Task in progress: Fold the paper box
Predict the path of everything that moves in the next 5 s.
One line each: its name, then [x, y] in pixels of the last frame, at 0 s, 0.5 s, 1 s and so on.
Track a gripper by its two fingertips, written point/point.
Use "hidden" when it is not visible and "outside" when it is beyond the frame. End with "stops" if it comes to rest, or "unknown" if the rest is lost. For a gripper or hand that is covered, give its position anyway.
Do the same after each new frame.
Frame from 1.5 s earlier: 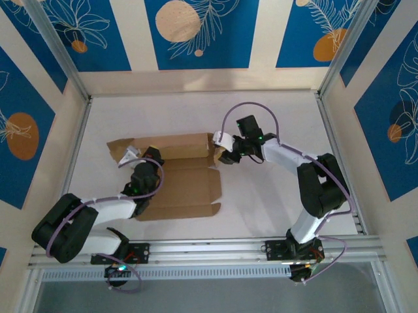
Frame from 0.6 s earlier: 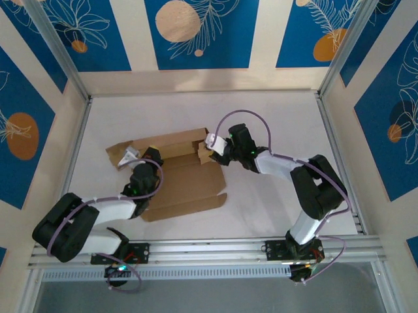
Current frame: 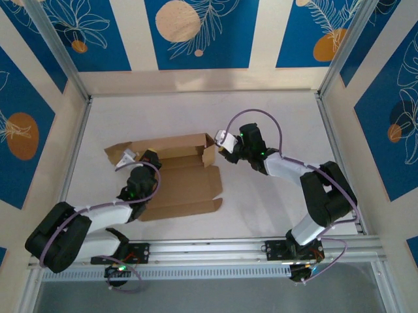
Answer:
robot's right gripper: [220, 148]/[222, 144] [214, 156]/[217, 146] [204, 152]/[208, 143] [202, 145]/[205, 140] [202, 138]/[204, 136] [201, 131]/[202, 130] [199, 146]/[204, 141] [200, 144]/[206, 138] [202, 146]/[207, 140] [200, 141]/[202, 139] [197, 143]/[202, 137]

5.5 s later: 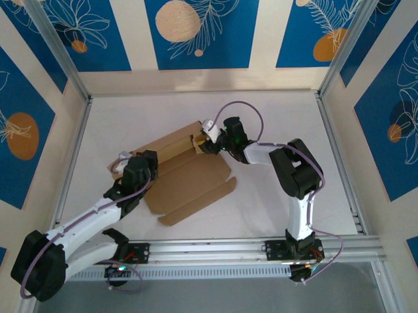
brown cardboard box: [175, 170] [176, 170] [177, 169] [175, 169] [174, 171] [173, 171] [171, 167] [170, 164] [189, 175] [199, 178] [204, 173]
robot's left gripper: [155, 151]/[155, 151] [155, 151]/[155, 151] [155, 151]/[155, 151] [154, 151]/[154, 151] [149, 151]/[149, 151] [148, 149]/[148, 149] [150, 149]/[150, 149] [151, 143]/[152, 139] [149, 133]/[161, 130] [163, 129]/[175, 126] [191, 123]/[198, 120]
robot's right gripper: [198, 143]/[203, 135] [197, 142]/[202, 134] [199, 134]/[200, 133] [197, 132]/[198, 131] [200, 136]/[201, 135] [197, 134]/[198, 133] [196, 128]/[197, 128] [204, 133]/[205, 132] [205, 143]/[206, 142] [214, 137]/[215, 136] [206, 131]/[207, 129]

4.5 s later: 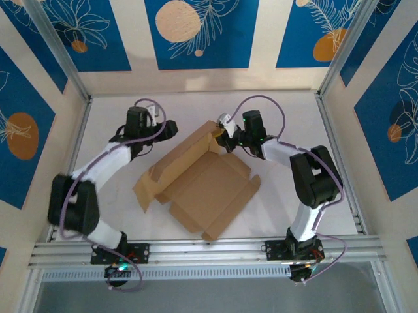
brown cardboard box: [199, 178] [204, 173] [208, 168] [212, 165] [214, 164] [213, 162] [213, 159] [212, 156] stops
robot's left gripper: [164, 129]/[175, 126] [191, 123]/[198, 120] [193, 119]/[200, 116] [196, 122]/[201, 118] [197, 121]/[201, 117] [194, 119]/[197, 113] [193, 123]/[196, 118] [193, 119]/[197, 114] stops
robot's right gripper: [214, 137]/[215, 136] [206, 131]/[207, 129] [203, 128]/[204, 123] [202, 126]/[203, 123] [204, 126]/[204, 125] [200, 121]/[201, 120] [208, 126]/[212, 119] [208, 128]/[212, 119] [208, 125]/[213, 115] [204, 121]/[206, 117] [202, 117]/[203, 115]

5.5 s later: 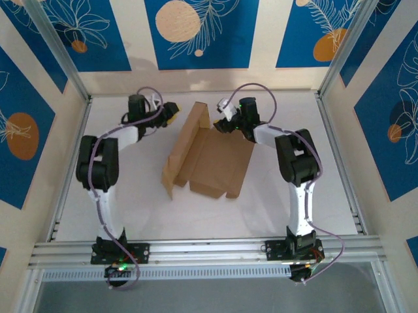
brown cardboard box: [209, 153] [208, 153] [210, 154] [211, 155] [211, 155] [211, 156] [213, 158] stops
robot's left gripper: [178, 116]/[182, 109] [183, 118]/[194, 118] [188, 128]/[198, 133] [194, 128]/[202, 136] [194, 128]/[202, 135] [181, 120]/[194, 128] [143, 127]/[157, 129] [156, 136]/[168, 130] [174, 145]/[181, 136] [180, 142]/[183, 136] [182, 135]/[183, 135]
robot's right gripper: [214, 122]/[222, 112] [223, 107]/[227, 105] [220, 107]/[224, 106] [208, 117]/[214, 124] [200, 124]/[203, 129] [199, 124]/[200, 124] [210, 124]/[211, 124] [218, 124]/[218, 124] [218, 124]/[218, 124] [218, 124]/[218, 124] [219, 124]/[220, 128]

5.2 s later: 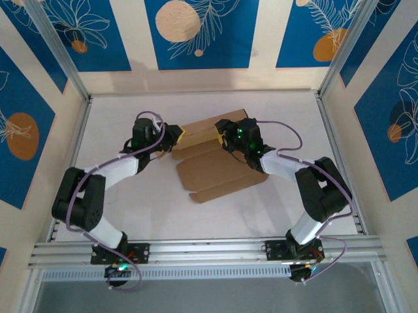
brown cardboard box: [214, 155] [219, 155] [221, 153] [222, 152] [224, 155] [225, 155] [225, 155] [224, 155] [220, 156] stops
robot's left gripper: [184, 131]/[184, 130] [190, 127]/[190, 126] [191, 128]/[191, 126] [178, 130]/[184, 123] [179, 154]/[187, 150] [181, 151]/[189, 149] [187, 144]/[194, 142] [179, 145]/[190, 143] [180, 151]/[191, 148] [185, 148]/[195, 146] [190, 146]/[200, 144]
robot's right gripper: [216, 124]/[219, 134] [214, 124]/[215, 129] [214, 121]/[214, 124] [216, 119]/[216, 120] [218, 121]/[218, 122] [218, 122]/[218, 122] [217, 122]/[217, 122] stops

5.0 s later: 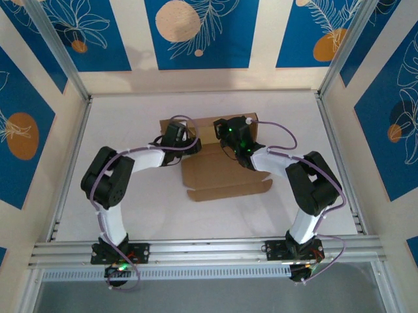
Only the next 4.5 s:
brown cardboard box: [219, 155] [221, 155] [227, 155] [230, 153] stops
robot's left gripper: [190, 146]/[200, 144] [197, 149]/[206, 148] [186, 141]/[197, 142] [155, 132]/[167, 132] [177, 140]/[185, 142] [172, 135]/[180, 137] [185, 148]/[194, 152] [190, 141]/[201, 147] [191, 139]/[202, 145] [192, 138]/[204, 144]

